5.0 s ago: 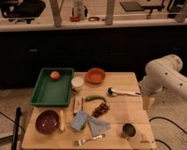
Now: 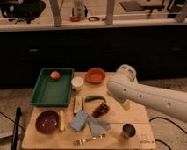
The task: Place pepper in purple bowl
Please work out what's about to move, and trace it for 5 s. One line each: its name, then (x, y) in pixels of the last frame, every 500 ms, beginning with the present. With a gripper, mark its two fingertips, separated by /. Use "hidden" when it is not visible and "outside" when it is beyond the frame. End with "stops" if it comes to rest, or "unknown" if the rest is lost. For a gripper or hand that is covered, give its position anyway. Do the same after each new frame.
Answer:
robot's right gripper: (126, 110)/(110, 94) (124, 108)/(107, 94) (121, 106)/(103, 94) (118, 105)/(100, 94) (114, 104)/(96, 94) (108, 103)/(92, 95) (98, 101)/(92, 98) (95, 101)/(88, 98) (101, 102)/(85, 92) (101, 102)/(86, 90) (100, 102)/(87, 90)

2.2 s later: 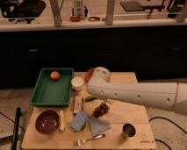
robot's right gripper: (111, 104)/(93, 94) (104, 102)/(93, 97) (96, 100)/(92, 99) (98, 101)/(87, 95) (101, 102)/(85, 91) (100, 102)/(86, 90) (100, 103)/(87, 90) (98, 103)/(87, 89) (95, 102)/(89, 93) (94, 102)/(91, 97) (93, 100)/(93, 99)

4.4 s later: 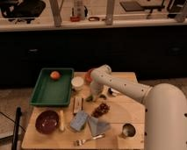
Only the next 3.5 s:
green pepper: (96, 97) (93, 97) (91, 96) (89, 95) (86, 95) (84, 94) (81, 94) (79, 93)
robot's right gripper: (94, 103)/(90, 96) (93, 100)/(92, 99) (96, 97)/(96, 96) (97, 92)/(96, 91) (90, 94)/(89, 93) (85, 95)/(84, 94) (80, 95)/(79, 94) (75, 96)/(74, 95)

